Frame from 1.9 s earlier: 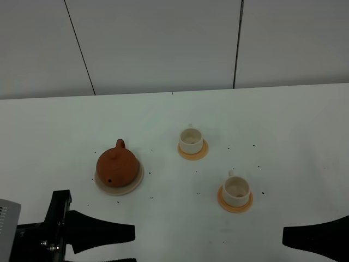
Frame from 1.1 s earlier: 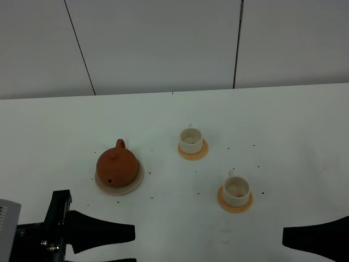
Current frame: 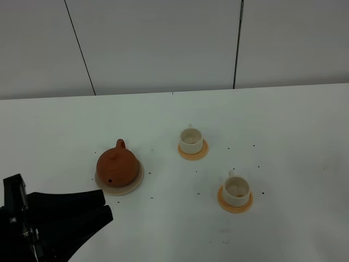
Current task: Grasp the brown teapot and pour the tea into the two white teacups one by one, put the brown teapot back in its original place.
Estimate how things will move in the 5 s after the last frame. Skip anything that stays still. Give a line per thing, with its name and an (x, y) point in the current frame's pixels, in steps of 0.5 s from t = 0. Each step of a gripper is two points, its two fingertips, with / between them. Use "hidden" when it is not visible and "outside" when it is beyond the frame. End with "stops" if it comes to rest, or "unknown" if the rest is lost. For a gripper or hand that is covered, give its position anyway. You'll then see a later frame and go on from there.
left gripper: (104, 197)/(111, 213) (95, 193)/(103, 208) (91, 189)/(100, 203) (83, 180)/(93, 192) (63, 147)/(73, 158) (74, 110)/(79, 124) (93, 127)/(94, 139) (98, 133)/(99, 144) (74, 119)/(69, 129) (75, 104)/(65, 113) (94, 103)/(84, 112)

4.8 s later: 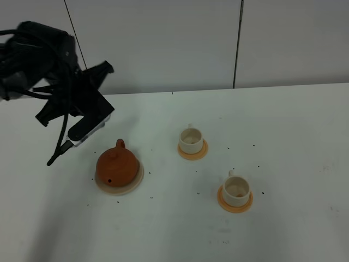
left gripper: (89, 104)/(80, 112) (99, 103)/(89, 112) (109, 104)/(99, 113) (120, 112)/(112, 123) (131, 122)/(124, 134) (130, 129)/(123, 140) (126, 133)/(119, 144) (123, 134)/(115, 144) (119, 134)/(111, 143) (118, 133)/(111, 143) (117, 131)/(110, 141)

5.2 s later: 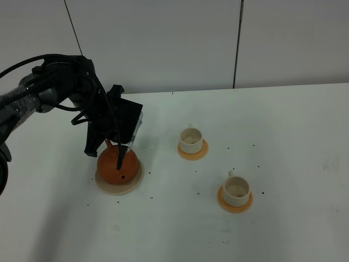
left gripper: (116, 130)/(109, 141) (115, 113)/(108, 124) (110, 92)/(101, 102) (110, 92)/(101, 102) (107, 93)/(97, 100) (107, 111)/(96, 119) (107, 122)/(94, 130) (108, 130)/(95, 139) (109, 134)/(96, 143) (110, 133)/(97, 142) (111, 132)/(98, 140)

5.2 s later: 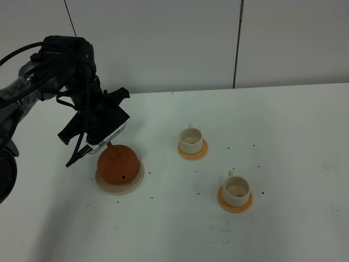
left gripper: (111, 131)/(98, 140) (111, 131)/(98, 140) (112, 133)/(99, 142) (112, 136)/(99, 145) (112, 139)/(100, 146) (110, 142)/(103, 147) (108, 144)/(104, 147) stops

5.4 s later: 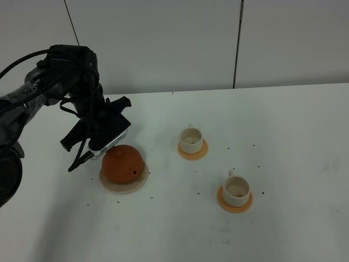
brown teapot: (122, 163) (124, 161) (125, 157) (131, 149) (146, 139) (146, 123) (169, 134) (182, 139) (195, 145) (203, 150) (203, 157)
left gripper: (110, 146)/(106, 149) (110, 144)/(106, 148) (110, 141)/(106, 145) (113, 136)/(109, 140) (123, 132)/(119, 136) (122, 120)/(119, 125) (147, 125)/(143, 130) (158, 130)/(155, 135) (170, 134)/(166, 139) (177, 139)/(173, 144) (178, 144)/(175, 149)

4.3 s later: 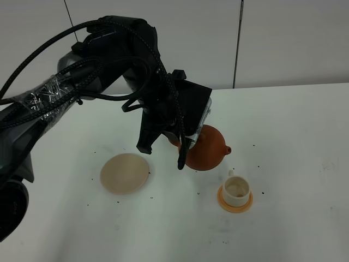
brown teapot: (202, 147) (203, 154) (204, 160) (204, 165) (201, 165) (199, 165) (200, 166) (203, 167) (201, 165) stops
left gripper: (176, 137)/(173, 142) (177, 142)/(174, 147) (178, 147)/(175, 152) (179, 151)/(176, 156) (178, 150)/(174, 155) (177, 150)/(174, 154) (179, 150)/(175, 155) (183, 151)/(179, 156) (181, 149)/(178, 153) (181, 147)/(177, 152) (183, 146)/(180, 151)

